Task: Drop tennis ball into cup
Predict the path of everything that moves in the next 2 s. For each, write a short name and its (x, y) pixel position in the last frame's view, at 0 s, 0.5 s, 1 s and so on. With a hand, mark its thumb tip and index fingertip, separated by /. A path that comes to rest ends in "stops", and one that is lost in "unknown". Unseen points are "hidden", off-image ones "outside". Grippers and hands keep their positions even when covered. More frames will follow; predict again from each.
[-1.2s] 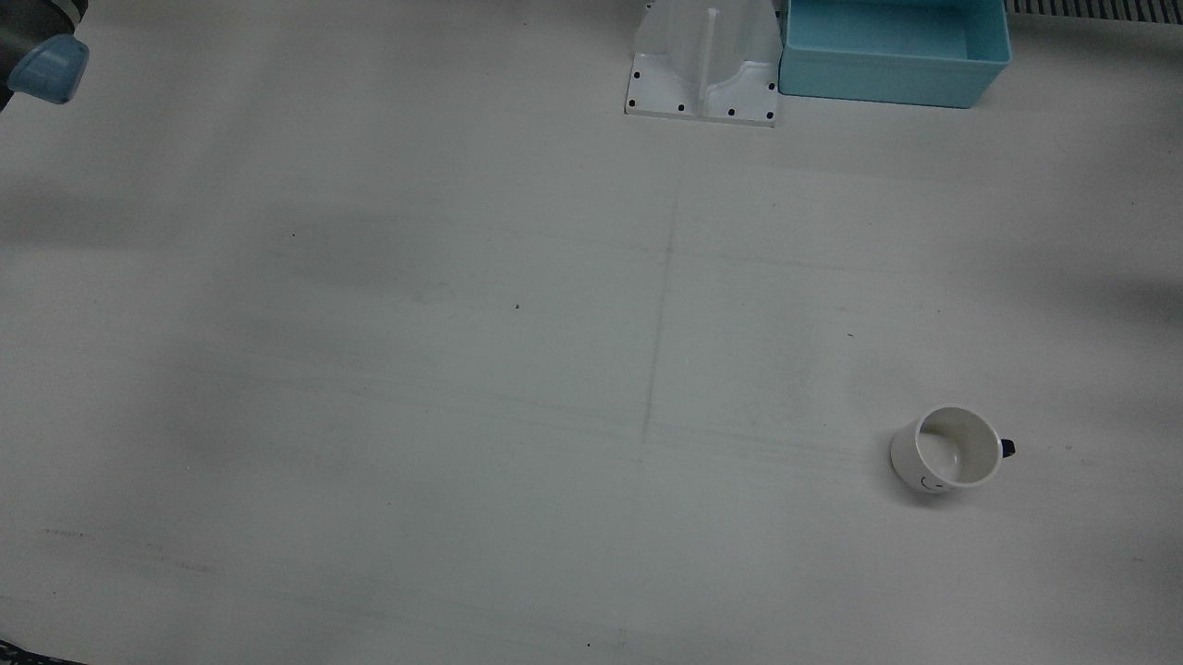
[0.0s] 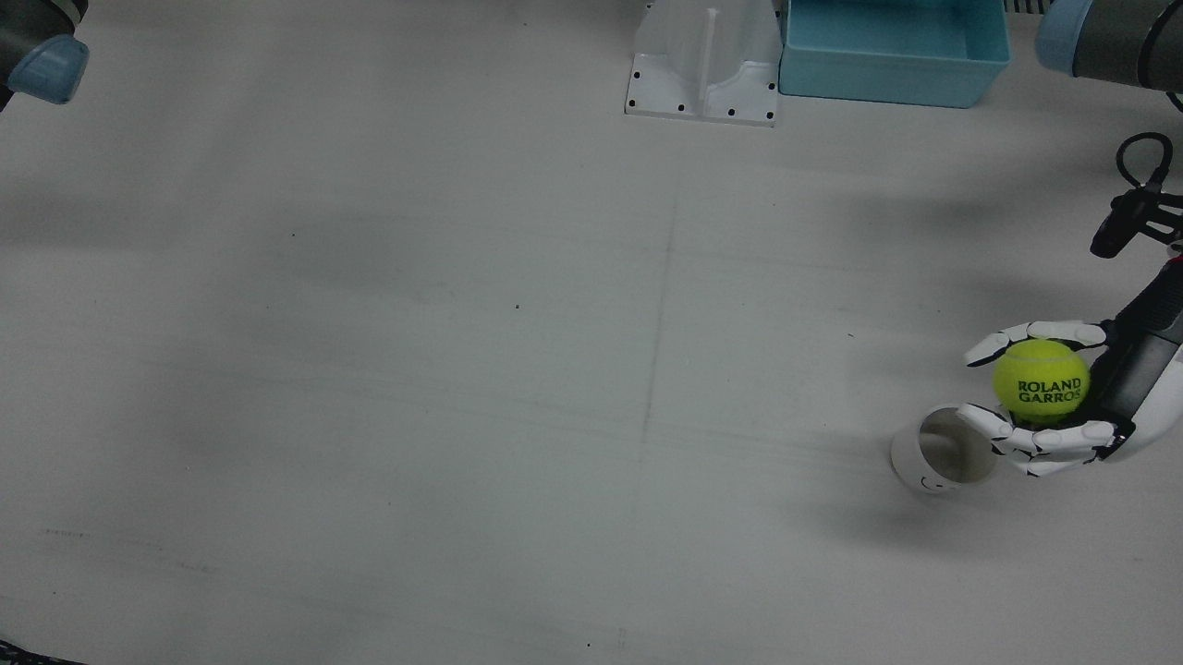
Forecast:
yellow tennis ball: (1041, 381) (1046, 386) (1006, 414) (965, 442) (945, 456)
robot hand: (969, 362)/(961, 412) (972, 368)/(961, 438) (1001, 368)/(1034, 502) (1030, 368)/(1108, 566) (1044, 368)/(1144, 598)

